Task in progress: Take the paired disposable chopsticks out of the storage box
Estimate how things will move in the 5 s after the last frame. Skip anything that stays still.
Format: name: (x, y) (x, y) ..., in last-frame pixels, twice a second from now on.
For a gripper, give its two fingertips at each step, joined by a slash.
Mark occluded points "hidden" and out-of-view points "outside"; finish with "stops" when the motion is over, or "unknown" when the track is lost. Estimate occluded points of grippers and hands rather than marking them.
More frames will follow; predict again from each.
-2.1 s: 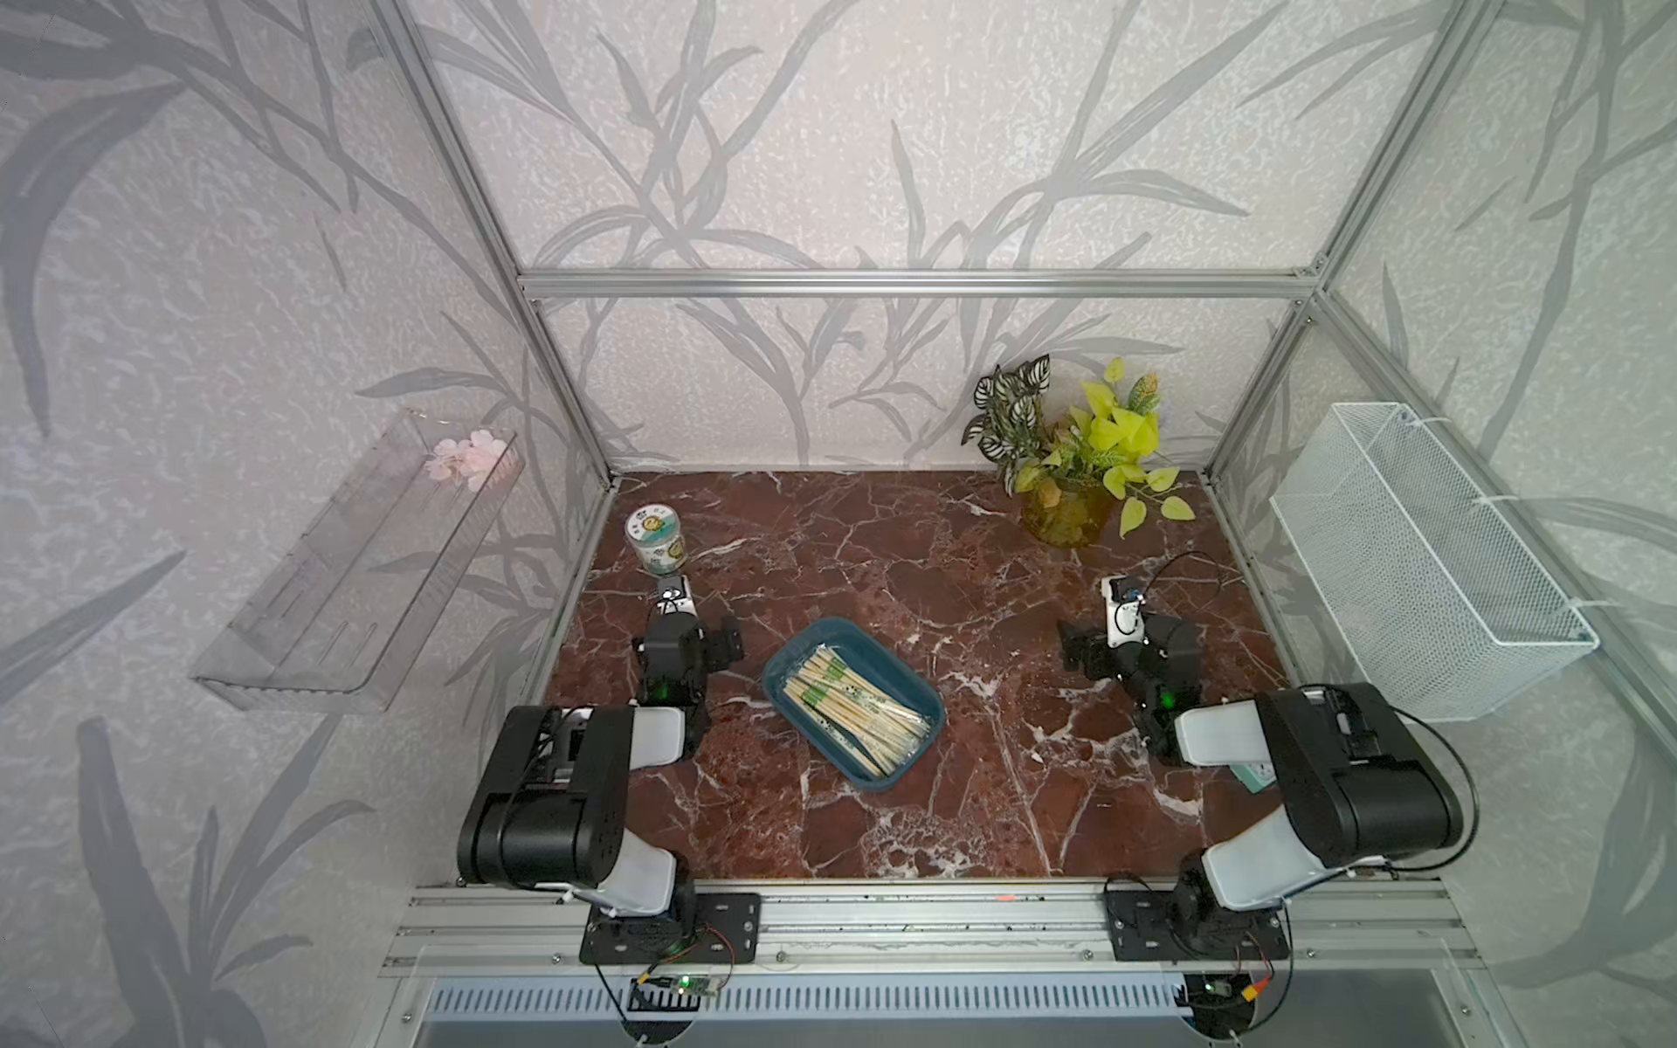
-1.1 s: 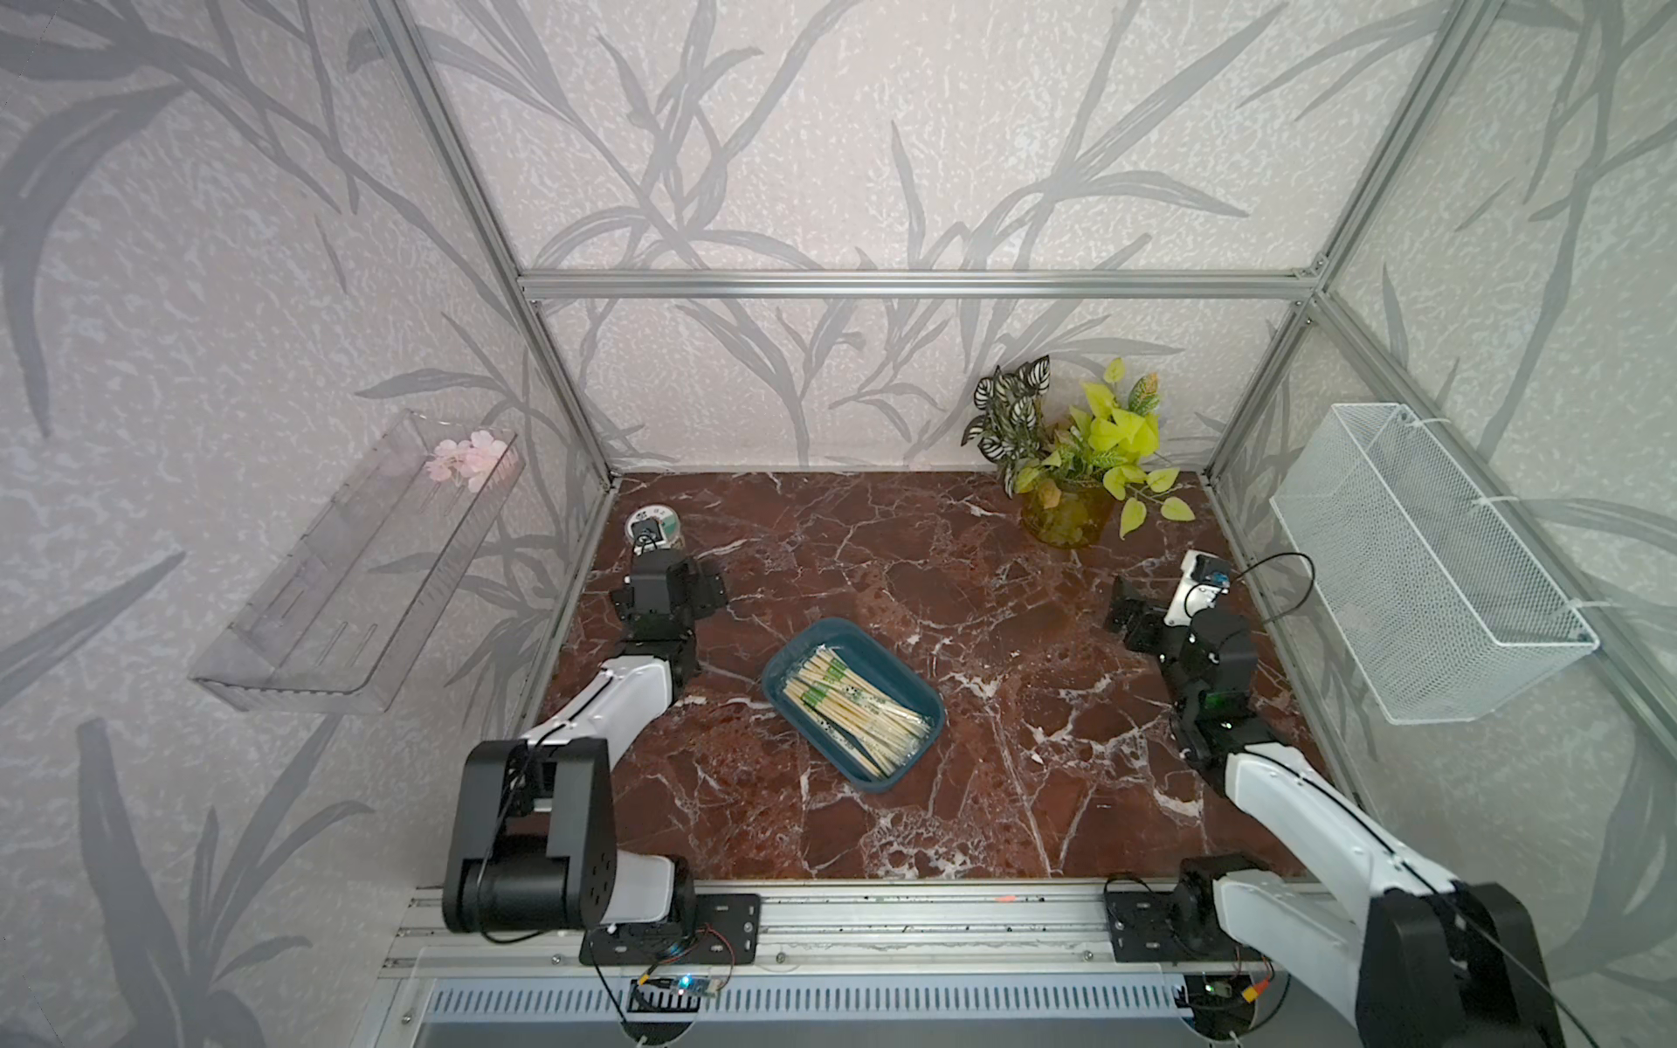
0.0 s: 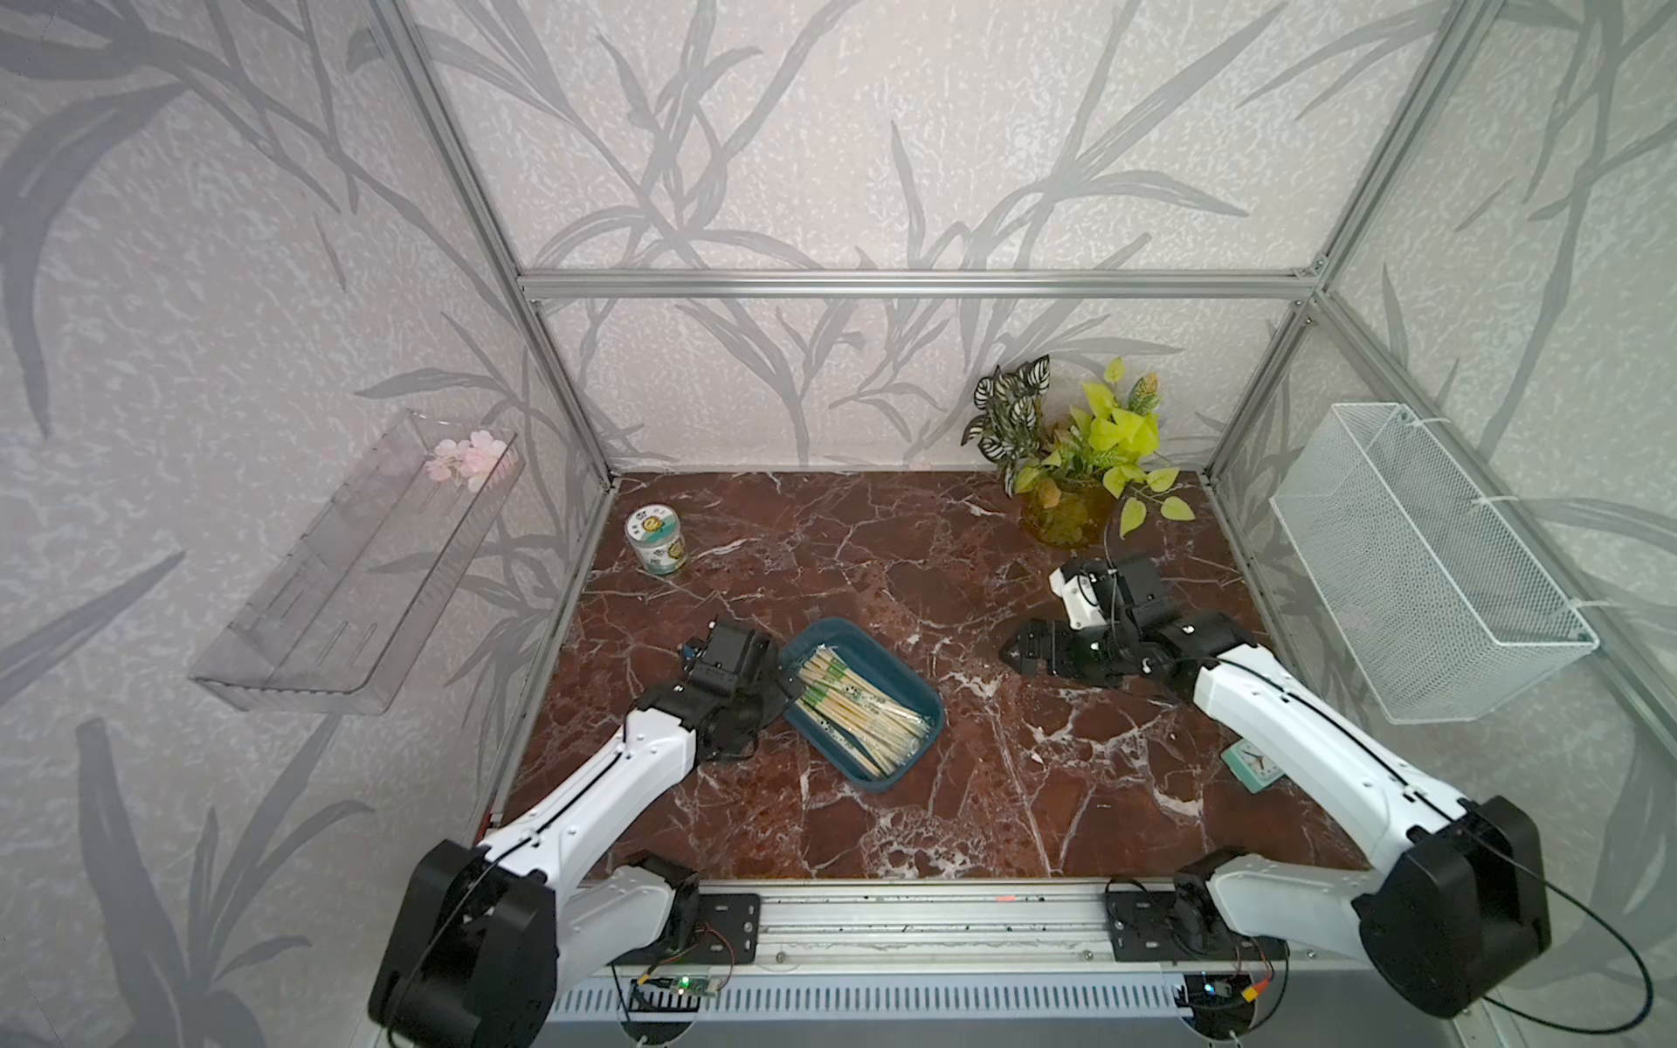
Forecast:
wrapped disposable chopstick pair: (867, 694) (883, 690) (888, 689) (891, 689) (894, 689) (894, 689) (894, 686) (894, 675) stops
robot's left gripper: (743, 734)/(790, 683) (788, 676)/(833, 632) (792, 656)/(838, 613) (746, 663)/(792, 616) (739, 681)/(786, 633) stops
robot's right gripper: (999, 655)/(1056, 666) (952, 696)/(1002, 688) (905, 689)/(935, 678) (890, 699)/(905, 690) (895, 701)/(908, 692) (890, 696)/(899, 689) (893, 693)/(896, 690) (890, 664)/(893, 663) (902, 641)/(923, 633) (878, 678)/(902, 664) (872, 661)/(882, 655)

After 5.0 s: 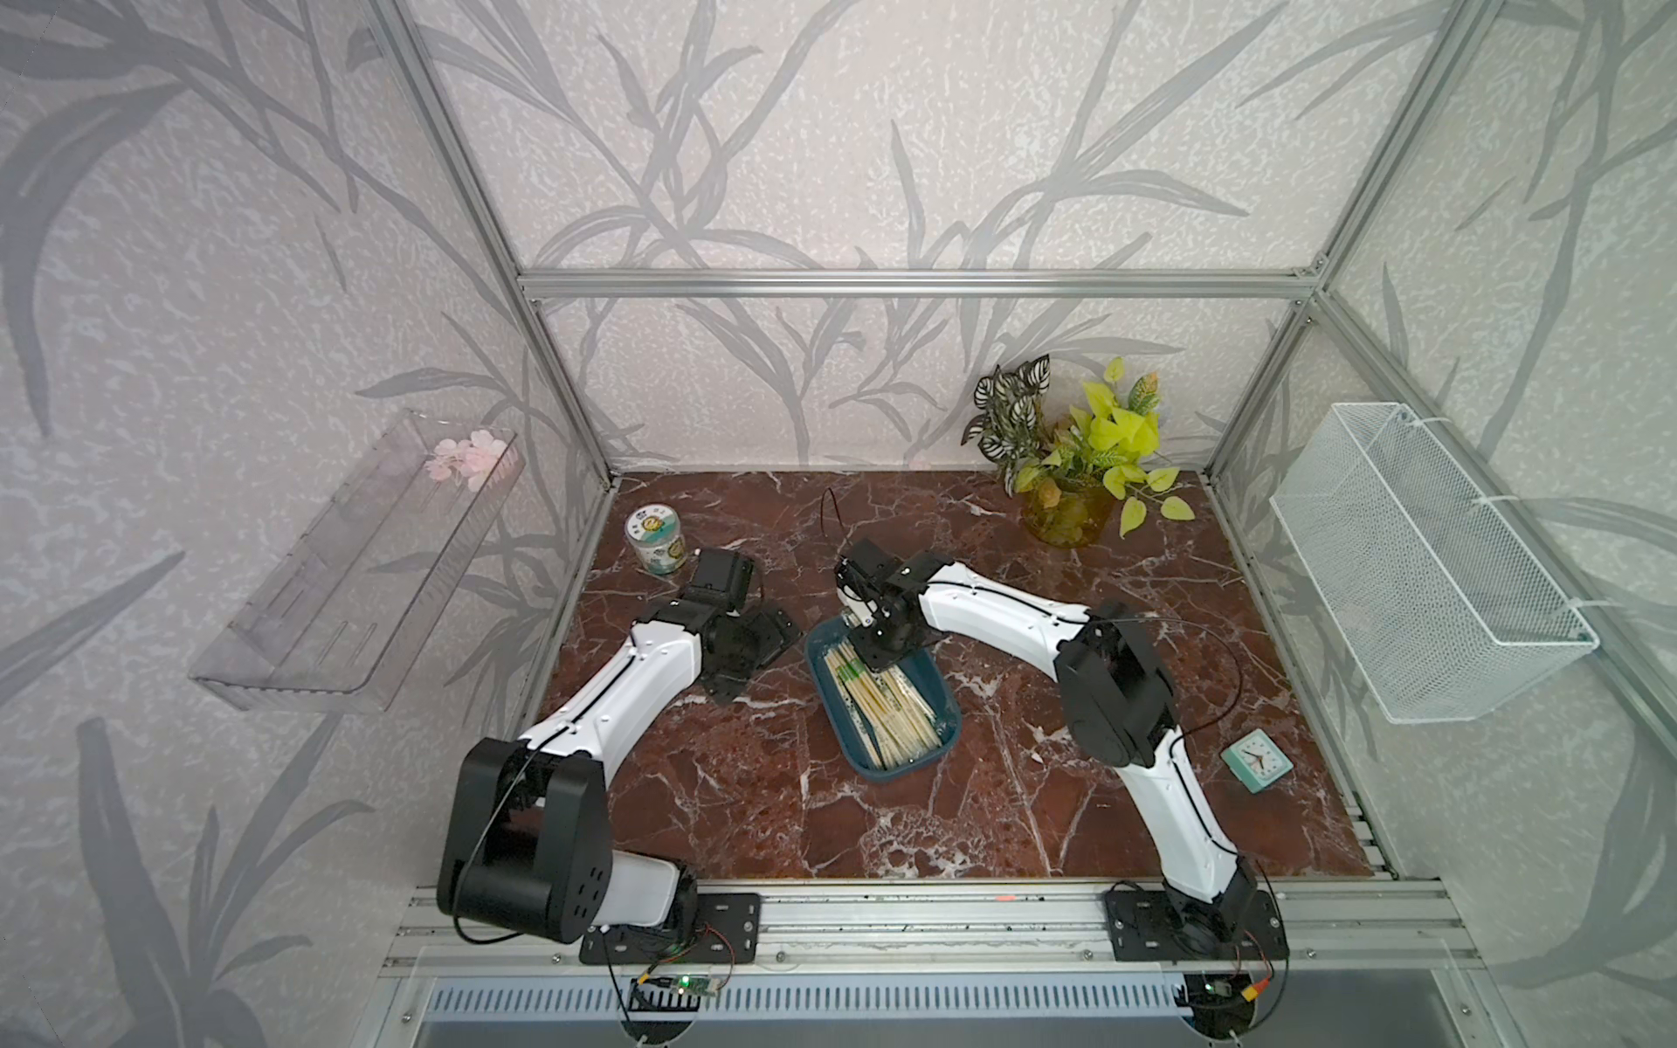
wrapped disposable chopstick pair: (896, 671) (898, 665) (969, 663) (1043, 671) (1045, 689) stops
robot's left gripper: (746, 683)/(795, 637) (748, 683)/(797, 638) (762, 673)/(813, 631) (775, 679)/(827, 639) (776, 683)/(828, 643) (788, 671)/(839, 633) (807, 668)/(858, 632) (795, 660)/(846, 624) (751, 661)/(801, 619) stops
robot's right gripper: (873, 661)/(881, 655) (875, 633)/(878, 631) (960, 609)/(964, 608) (1037, 660)/(1042, 659) (1025, 662)/(1053, 658) (974, 678)/(1001, 673) (941, 707)/(969, 702) (938, 671)/(966, 665) (868, 657)/(892, 649) stops

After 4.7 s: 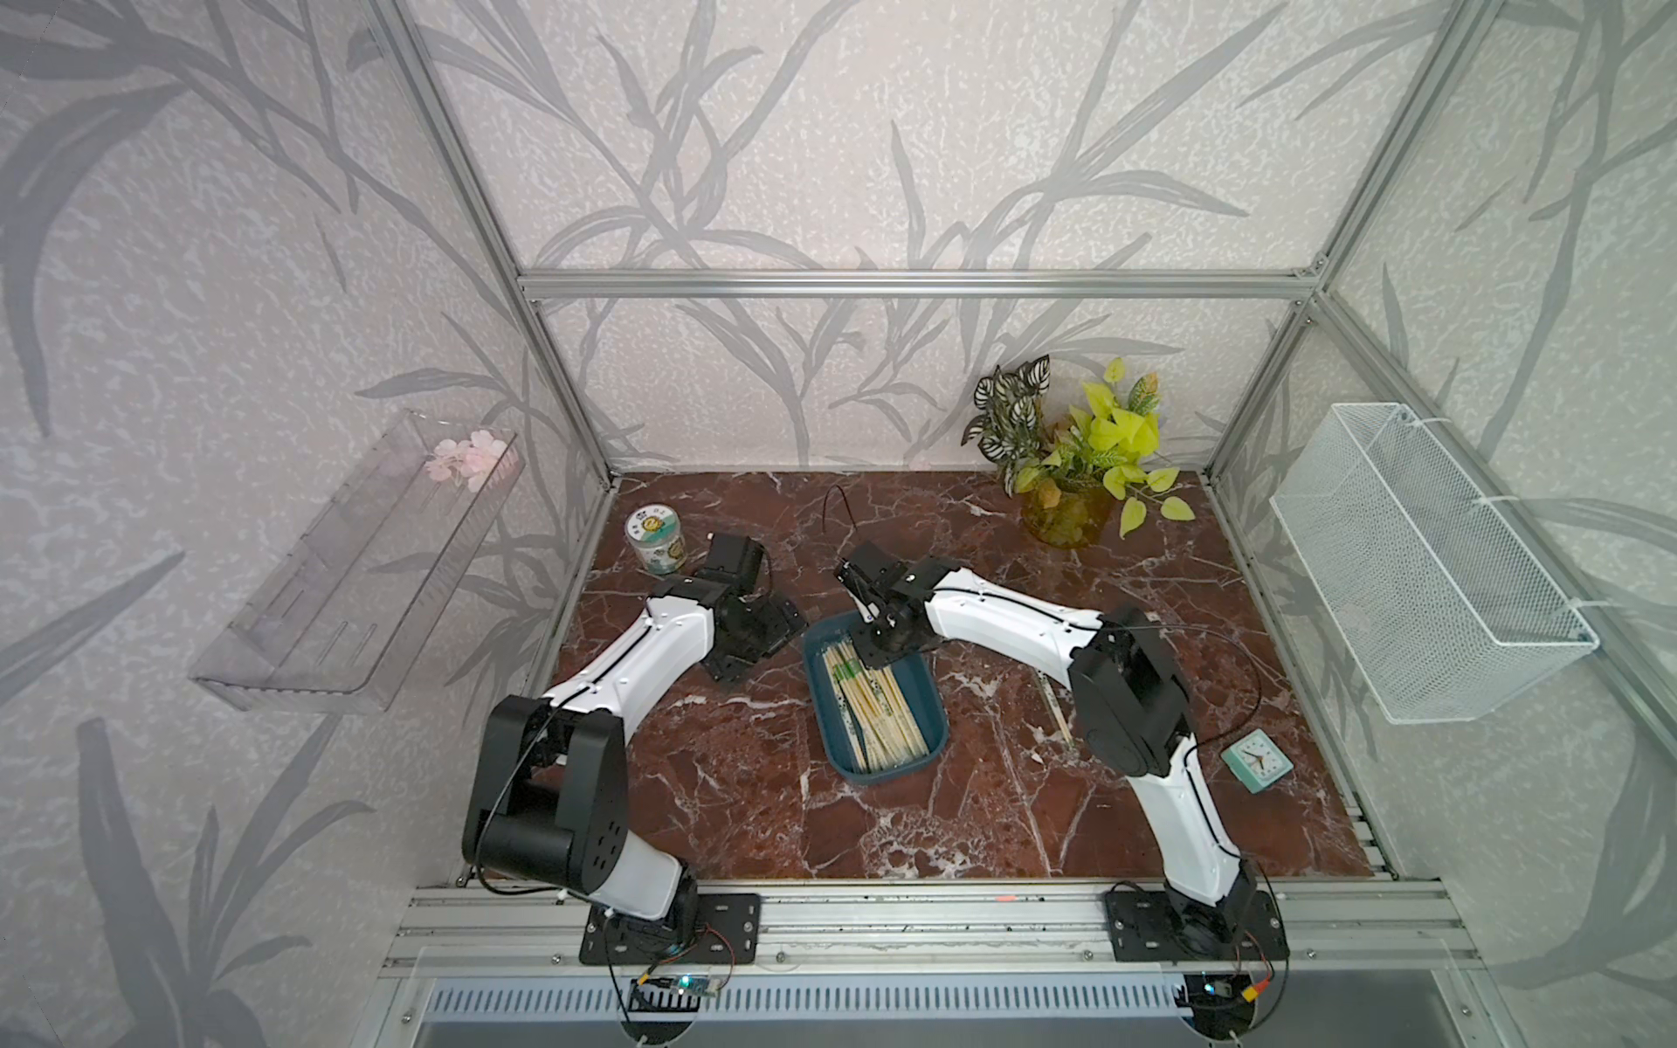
wooden disposable chopstick pair: (891, 692) (894, 692) (901, 692) (901, 689) (899, 682) (923, 660) (973, 653) (1014, 687) stops
robot's left gripper: (749, 673)/(800, 630) (751, 672)/(802, 630) (753, 670)/(803, 628) (756, 669)/(805, 626) (758, 666)/(807, 624) (761, 666)/(810, 624) (773, 668)/(823, 627) (784, 668)/(836, 629) stops
robot's right gripper: (869, 655)/(884, 648) (875, 658)/(887, 653) (880, 664)/(888, 661) (879, 660)/(885, 657) (874, 644)/(881, 642) (873, 590)/(879, 589) (961, 599)/(968, 598) (1005, 647)/(1012, 647) (1007, 665)/(1013, 664) (1000, 655)/(1018, 651) (961, 622)/(980, 619)

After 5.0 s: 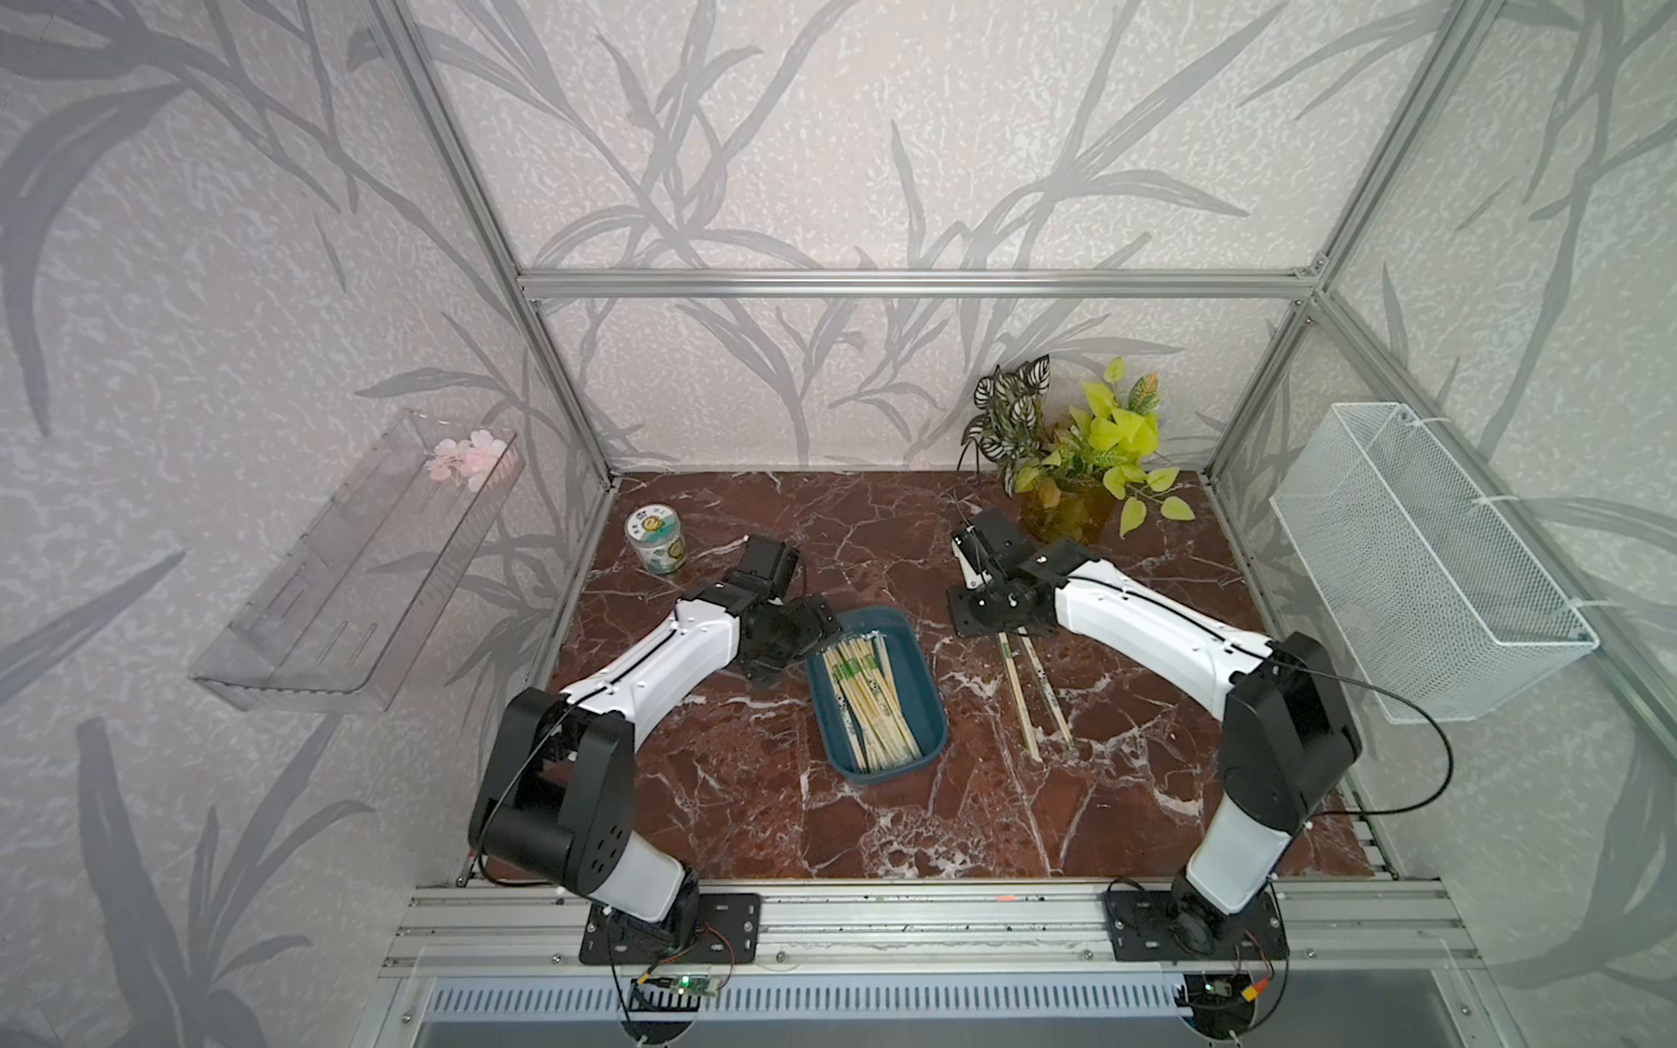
wooden disposable chopstick pair: (883, 697) (883, 697) (883, 697) (883, 697) (885, 695) (892, 692) (891, 683) (894, 668) (909, 637) (980, 656) (998, 686)
robot's right gripper: (953, 621)/(973, 618) (878, 670)/(897, 662) (879, 688)/(895, 680) (881, 688)/(892, 681) (884, 694)/(895, 688) (885, 692)/(892, 688) (885, 681)/(892, 678) (884, 659)/(891, 656) (903, 626)/(910, 625) (975, 648)/(983, 647) (988, 679)/(996, 677)

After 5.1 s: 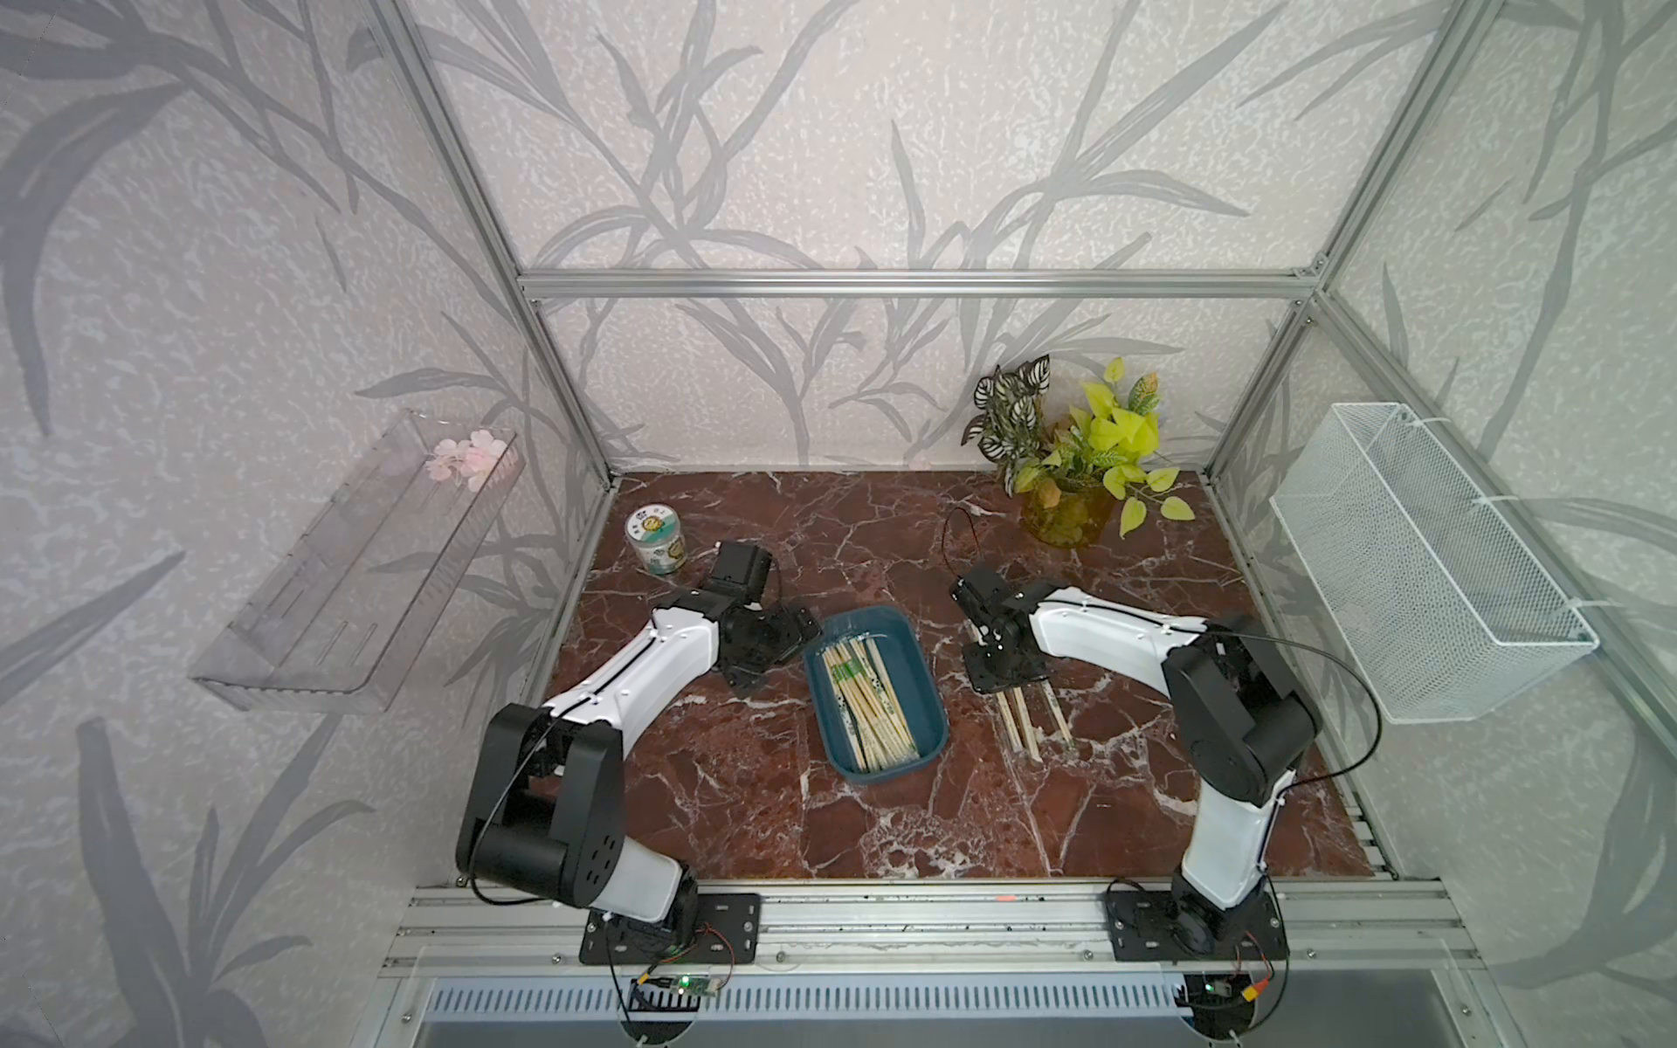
wrapped disposable chopstick pair: (888, 694) (888, 694) (888, 694) (888, 694) (888, 694) (888, 694) (886, 691) (888, 681) (903, 656) (933, 631) (983, 665)
robot's right gripper: (989, 681)/(999, 679) (986, 671)/(1005, 667) (933, 625)/(953, 622) (877, 668)/(896, 661) (873, 693)/(889, 685) (877, 697)/(888, 692) (878, 696)/(885, 692) (881, 688)/(886, 686) (894, 664)/(897, 664) (934, 626)/(937, 626) (977, 662)/(981, 661)

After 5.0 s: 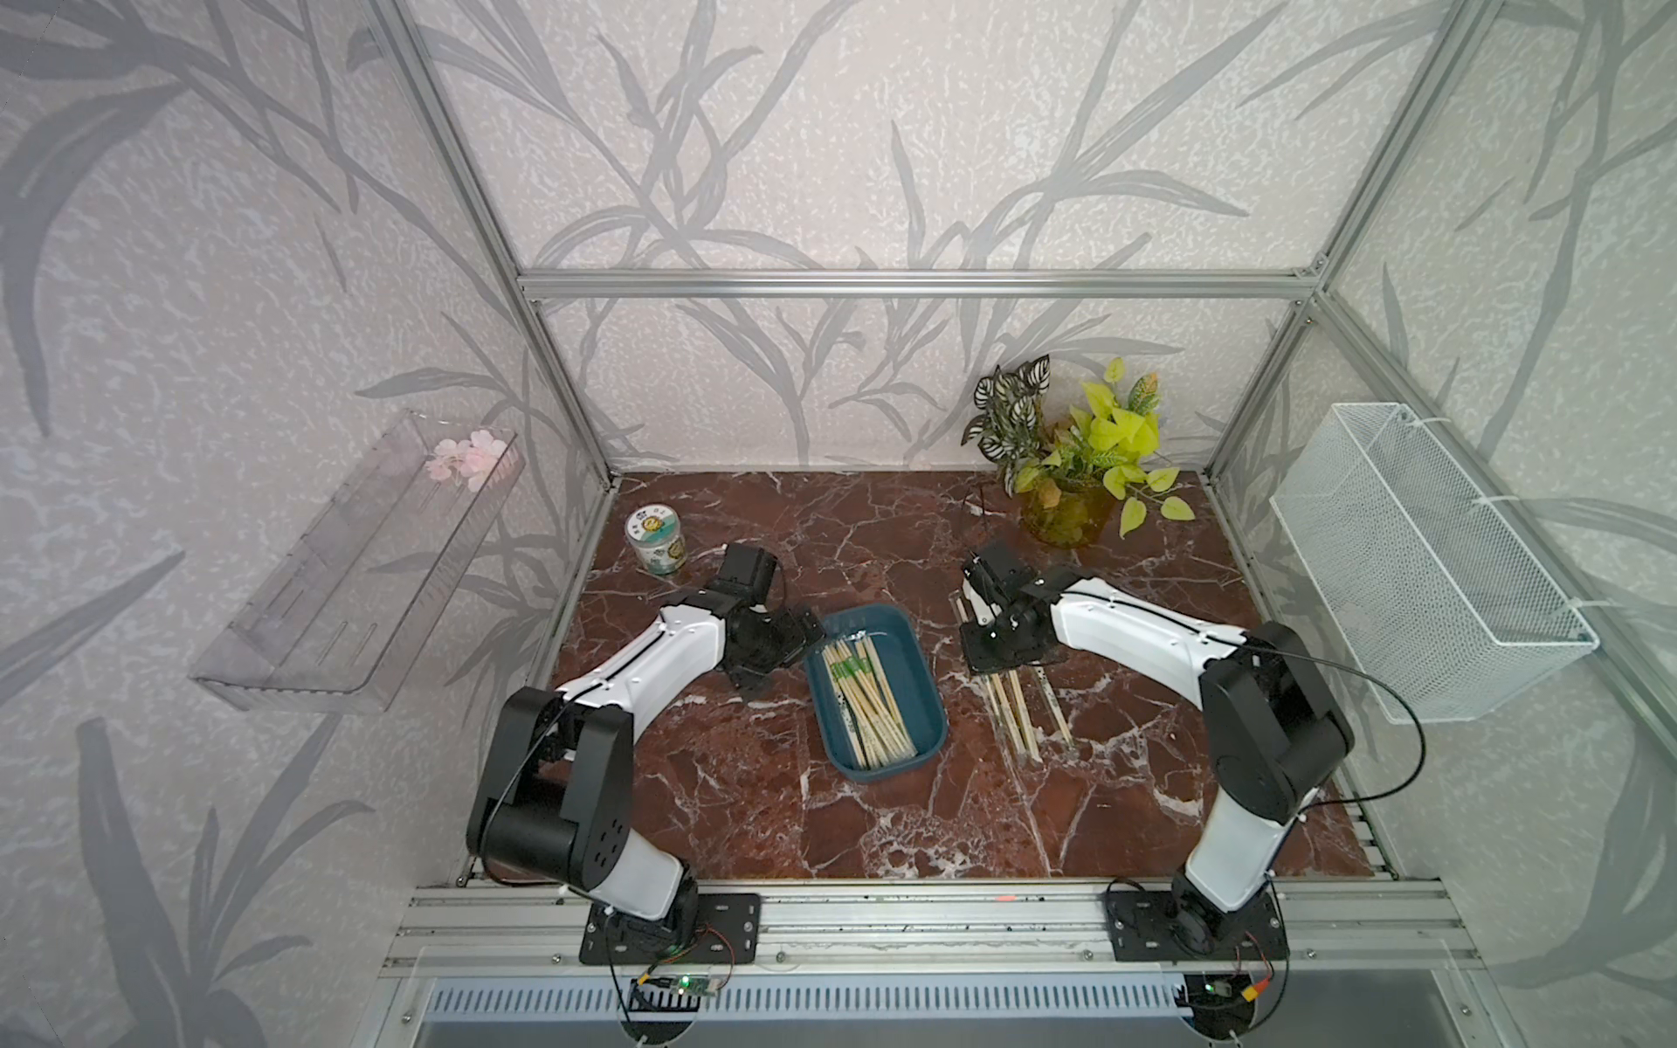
robot's right gripper: (977, 662)/(981, 661) (980, 680)/(989, 679) (969, 684)/(987, 681) (929, 702)/(946, 698) (936, 683)/(954, 678) (879, 650)/(898, 644) (862, 699)/(878, 692) (862, 700)/(875, 694) (864, 705)/(875, 700) (866, 701)/(873, 697) (866, 689)/(870, 687)

